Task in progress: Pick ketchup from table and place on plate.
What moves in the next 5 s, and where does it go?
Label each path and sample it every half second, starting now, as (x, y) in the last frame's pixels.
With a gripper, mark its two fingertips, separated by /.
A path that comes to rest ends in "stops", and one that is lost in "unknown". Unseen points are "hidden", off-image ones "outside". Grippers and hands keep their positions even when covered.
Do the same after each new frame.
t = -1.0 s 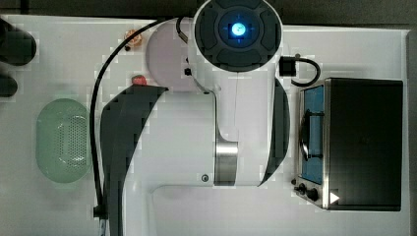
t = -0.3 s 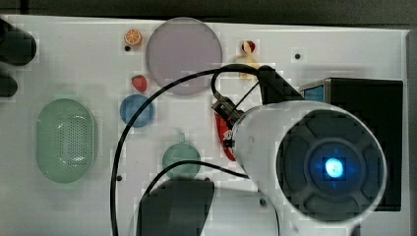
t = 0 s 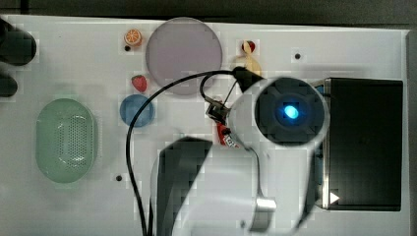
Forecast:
red ketchup bottle: (225, 132) (225, 132) (226, 131) (226, 128) (227, 124) (229, 122) (232, 117) (233, 75) hidden hidden hidden
gripper: (257, 136)/(221, 118) (248, 142)/(217, 142) (252, 134)/(223, 140) (248, 139)/(222, 145) (240, 140)/(220, 145) (242, 137)/(222, 142) (250, 149)/(226, 154) (243, 104)/(211, 108) (207, 67)/(179, 70) (208, 71)/(186, 72) (208, 70)/(188, 71)

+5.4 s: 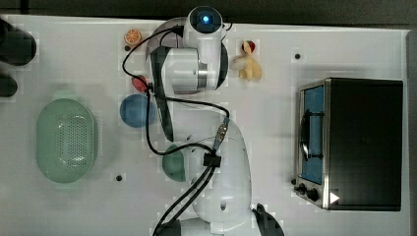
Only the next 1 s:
gripper: (207, 67)/(181, 67) (204, 54)/(176, 51) (216, 53)/(182, 37)

